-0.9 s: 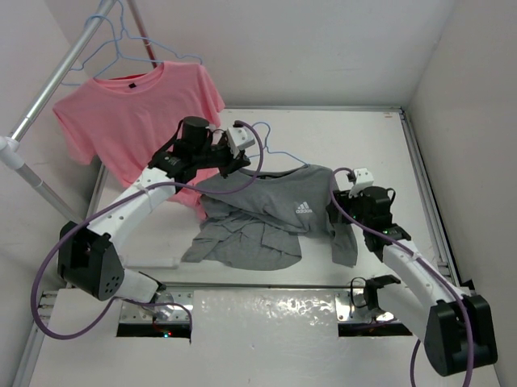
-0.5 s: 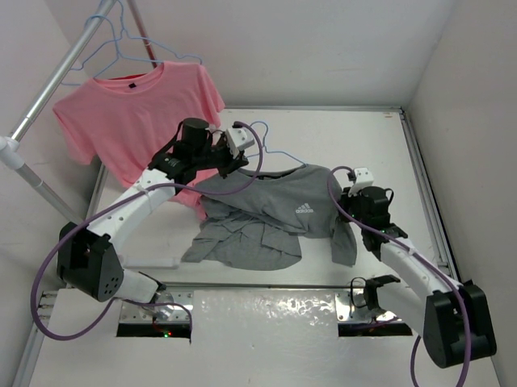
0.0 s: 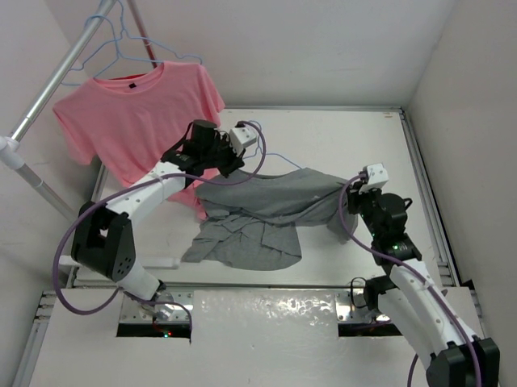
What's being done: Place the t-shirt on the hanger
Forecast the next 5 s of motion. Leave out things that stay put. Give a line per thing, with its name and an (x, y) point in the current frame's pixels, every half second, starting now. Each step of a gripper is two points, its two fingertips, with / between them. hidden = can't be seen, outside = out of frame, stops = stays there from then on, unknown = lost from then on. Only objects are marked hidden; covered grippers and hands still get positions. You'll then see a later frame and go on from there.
blue wire hanger: (260, 157) (262, 145) (264, 148) (263, 150) (262, 151) (265, 155) (267, 161) (269, 166) (267, 166) (266, 164) (263, 162)
robot's left gripper: (243, 162)/(244, 163) (246, 152)/(247, 153) (250, 156)/(251, 158) (250, 158)/(251, 159) (246, 160)/(247, 161) (248, 161)/(249, 163) (251, 164)/(252, 166) (253, 170)/(254, 172) (250, 167)/(251, 169) (250, 166)/(250, 168) (246, 159)/(249, 169)
robot's right gripper: (347, 185)/(348, 185) (329, 205)/(350, 199) (292, 157)/(307, 158) (296, 154)/(300, 155) (306, 156)/(307, 156) (290, 161)/(305, 159) (301, 157)/(321, 138) (296, 187)/(303, 168) (307, 169)/(326, 145) (292, 186)/(299, 173) (289, 185)/(290, 185)

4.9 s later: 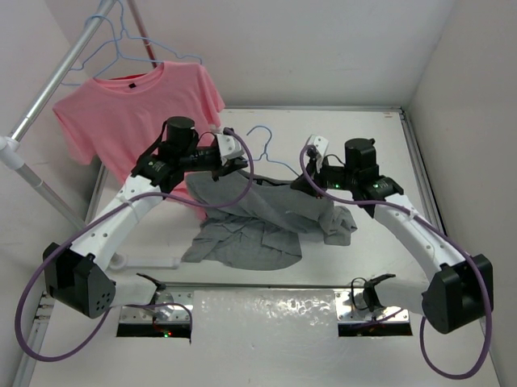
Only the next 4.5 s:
gray t-shirt: (264, 219) (265, 216) (253, 202) (189, 178) (150, 173) (133, 172) (129, 183) (130, 188) stops
blue wire hanger: (264, 163) (257, 161) (226, 135) (135, 100) (97, 95) (77, 101) (72, 114) (78, 119) stops
robot's left gripper: (248, 163)/(249, 166) (210, 138)/(232, 165) (174, 227)/(182, 248) (174, 232)/(182, 254) (181, 234)/(188, 256) (182, 235)/(190, 256) (183, 235)/(191, 257) (183, 234)/(191, 257) (188, 234)/(197, 257) (190, 226)/(202, 249)
robot's right gripper: (291, 185)/(291, 184) (290, 183)/(291, 182) (269, 163)/(270, 162) (186, 121)/(186, 120) (141, 118)/(142, 117) (120, 124)/(121, 123) (120, 139)/(121, 138) (147, 154)/(165, 120) (298, 184)/(328, 170) (339, 223)/(369, 223)

